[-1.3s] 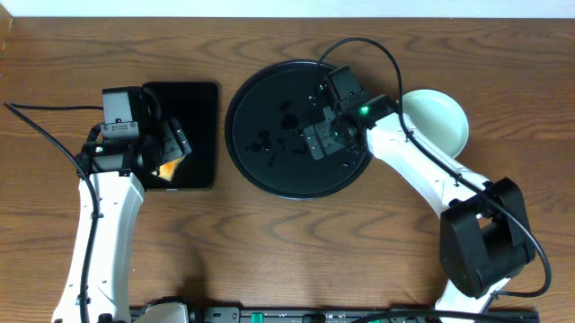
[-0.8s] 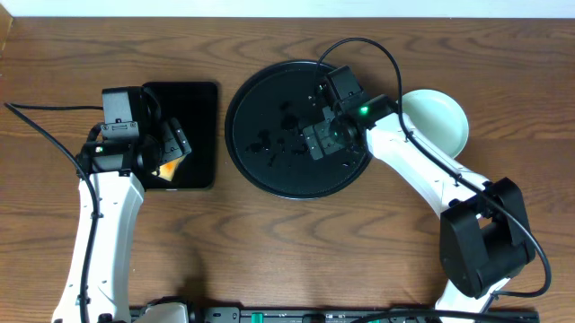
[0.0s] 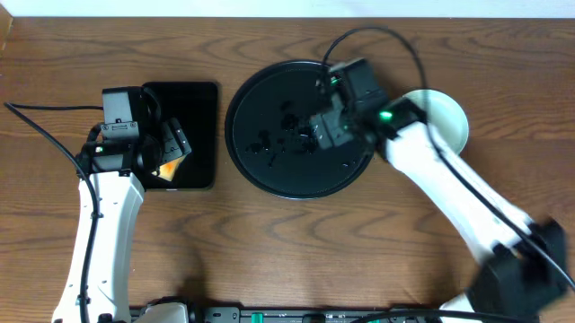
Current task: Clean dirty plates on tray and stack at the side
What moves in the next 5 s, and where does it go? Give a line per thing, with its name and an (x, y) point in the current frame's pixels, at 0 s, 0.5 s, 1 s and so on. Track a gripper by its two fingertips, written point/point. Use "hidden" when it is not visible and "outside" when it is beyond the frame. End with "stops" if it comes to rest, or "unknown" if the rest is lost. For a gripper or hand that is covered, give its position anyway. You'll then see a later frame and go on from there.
robot's left gripper: (140, 154)/(178, 138) (140, 154)/(178, 138) (139, 154)/(178, 138) (139, 154)/(178, 138) (139, 153)/(178, 138) (139, 154)/(178, 138) (139, 154)/(178, 138) (139, 154)/(178, 138) (119, 148)/(162, 130) (126, 208)/(168, 190) (114, 174)/(156, 167)
robot's right gripper: (318, 124)/(358, 105) (474, 84)/(555, 74) (503, 166)/outside (447, 170)/(510, 168) (417, 184)/(468, 178) stops

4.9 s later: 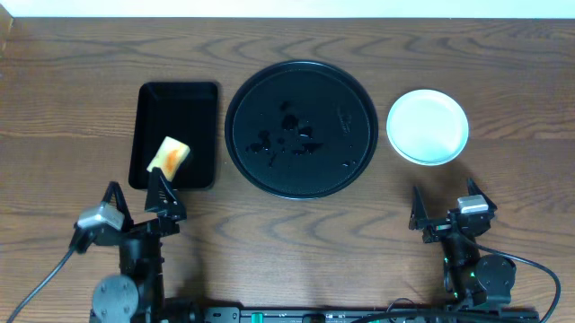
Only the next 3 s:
robot's left gripper: (117, 179)/(157, 168) (135, 172)/(174, 167) (158, 187)/(195, 180) stops

